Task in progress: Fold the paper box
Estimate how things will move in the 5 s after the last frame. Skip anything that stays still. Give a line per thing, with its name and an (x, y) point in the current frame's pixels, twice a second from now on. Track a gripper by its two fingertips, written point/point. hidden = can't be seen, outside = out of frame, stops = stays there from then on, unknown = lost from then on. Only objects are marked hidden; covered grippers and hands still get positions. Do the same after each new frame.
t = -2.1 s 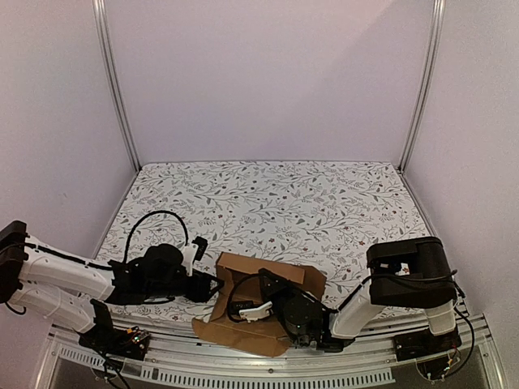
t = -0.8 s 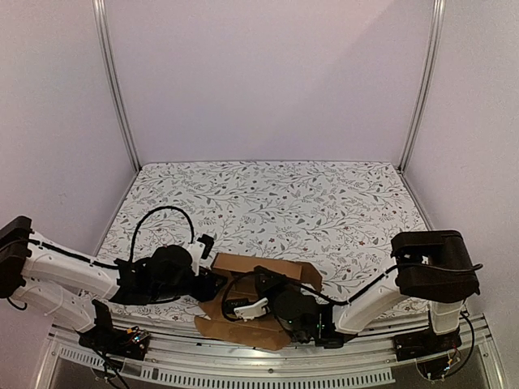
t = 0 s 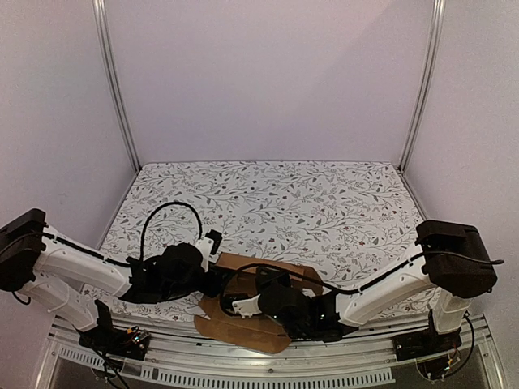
brown cardboard box: (259, 300) (257, 300) (260, 303) (264, 306) (273, 306) (280, 302) stops
robot's left gripper: (222, 268)/(232, 273) (226, 269)/(226, 269) (236, 265)/(237, 266) (244, 266)/(245, 267) (262, 263)/(262, 263) (269, 259)/(270, 259) (270, 260)/(270, 261) (265, 258)/(271, 264) (263, 262)/(271, 269) (267, 261)/(273, 266) (272, 263)/(273, 263)
robot's right gripper: (258, 270)/(258, 270) (260, 268)/(260, 268) (258, 279)/(259, 261) (274, 256)/(284, 228) (280, 245)/(289, 233) (277, 242)/(277, 242) (271, 250)/(271, 250) (272, 253)/(272, 253) stops

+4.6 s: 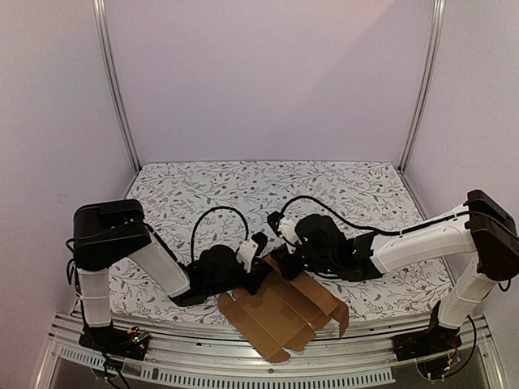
brown cardboard box: (283, 304) (281, 300) (277, 292) (270, 283) (267, 281) (266, 282) (265, 280) (267, 278) (268, 273) (265, 260) (263, 249)
robot's left gripper: (270, 262)/(273, 264) (272, 263)/(273, 263) (258, 256)/(259, 256) (240, 252)/(240, 253) (231, 253)/(232, 253) (233, 258)/(233, 258) (233, 258)/(233, 258) (237, 260)/(237, 260) (234, 259)/(235, 259) (232, 255)/(233, 255) (239, 249)/(239, 249)
robot's right gripper: (272, 254)/(272, 254) (271, 254)/(271, 254) (282, 242)/(287, 238) (305, 244)/(305, 244) (311, 251)/(311, 251) (308, 251)/(308, 251) (295, 255)/(295, 255) (290, 247)/(290, 247) (289, 240)/(289, 240) (315, 236)/(315, 236) (322, 247)/(322, 247)

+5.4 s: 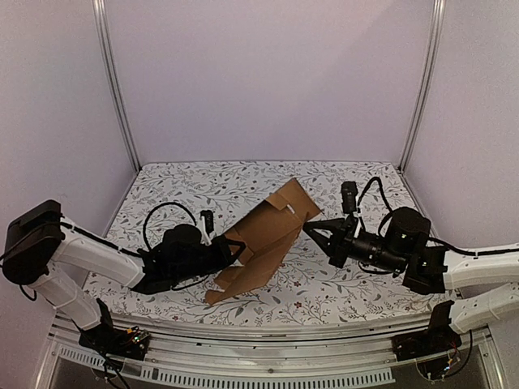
brown cardboard box: (262, 241) (258, 238) (255, 249) (256, 254) (252, 255) (247, 256) (247, 262) (242, 264) (237, 266) (234, 266) (232, 265)
robot's left gripper: (242, 244)/(243, 244) (241, 242)/(241, 241) (235, 245)/(235, 245) (233, 242)/(234, 242) (231, 236)/(231, 235) (224, 231)/(225, 231) (228, 230)/(228, 231) (228, 231)/(228, 231) (225, 230)/(226, 230) (213, 236)/(214, 236) (208, 237)/(209, 237)
robot's right gripper: (304, 227)/(304, 227) (292, 222)/(292, 222) (287, 235)/(287, 235) (295, 249)/(295, 249) (316, 244)/(321, 237) (332, 254)/(339, 239) (317, 251)/(322, 234) (294, 255)/(298, 239) (277, 254)/(282, 239) (263, 257)/(273, 242) (259, 248)/(274, 234)

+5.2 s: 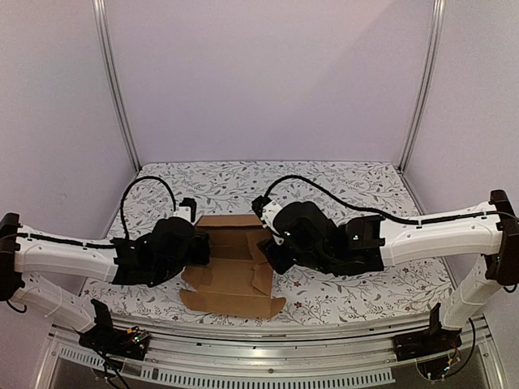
brown cardboard box: (231, 264) (234, 259) (235, 260) (235, 265) (238, 270) (237, 280) (236, 293) (237, 296) stops
robot's left gripper: (207, 237)/(208, 237) (206, 237)/(207, 237) (204, 240)/(205, 240) (199, 245)/(214, 244) (185, 249)/(209, 249) (176, 241)/(193, 244) (203, 234)/(203, 234) (235, 236)/(235, 236) (243, 245)/(244, 245) (245, 249)/(245, 249) (247, 249)/(247, 249)
robot's right gripper: (259, 245)/(274, 234) (265, 238)/(274, 232) (269, 235)/(269, 235) (265, 236)/(265, 236) (260, 234)/(260, 234) (253, 245)/(253, 245) (246, 256)/(246, 255) (246, 258)/(246, 258) (247, 259)/(247, 259) (245, 264)/(249, 258) (245, 264)/(250, 258)

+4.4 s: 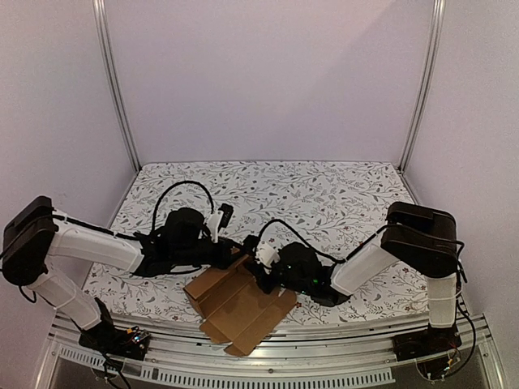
robot's left gripper: (245, 249)/(245, 249) (246, 249)/(247, 249) (248, 249)/(248, 249) (247, 249)/(247, 249) (247, 249)/(247, 249) (246, 249)/(246, 249) (245, 249)/(245, 249) (245, 250)/(245, 250) (245, 250)/(245, 250) (240, 248)/(240, 248) (234, 243)/(234, 243)
robot's right gripper: (245, 264)/(249, 259) (244, 264)/(250, 257) (239, 261)/(244, 256) (240, 256)/(241, 256) (237, 260)/(242, 254) (237, 255)/(237, 254) (236, 253)/(237, 252) (233, 256)/(240, 250) (234, 259)/(240, 252) (244, 264)/(261, 247) (263, 261)/(282, 242)

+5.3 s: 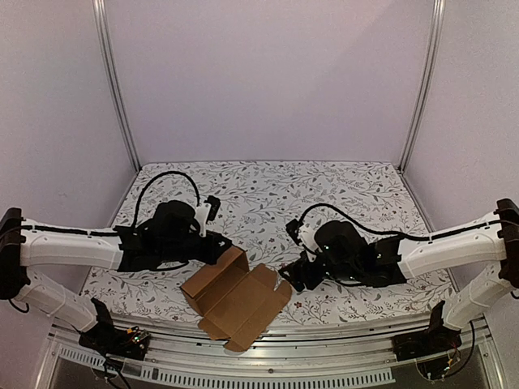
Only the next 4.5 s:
brown cardboard box: (235, 295) (235, 295) (235, 294) (233, 293) (230, 292) (227, 291) (226, 291) (226, 291) (224, 289) (222, 289)
robot's left gripper: (230, 243)/(230, 243) (223, 256)/(223, 256) (222, 255)/(222, 255) (220, 255)/(220, 255) stops
robot's right gripper: (280, 272)/(301, 256) (288, 288)/(302, 282) (285, 292)/(296, 289) (281, 291)/(287, 290) (277, 285)/(282, 286) (274, 284)/(279, 286) (274, 286)/(279, 289) (275, 288)/(279, 291) (268, 292)/(273, 294) (265, 292)/(270, 294)

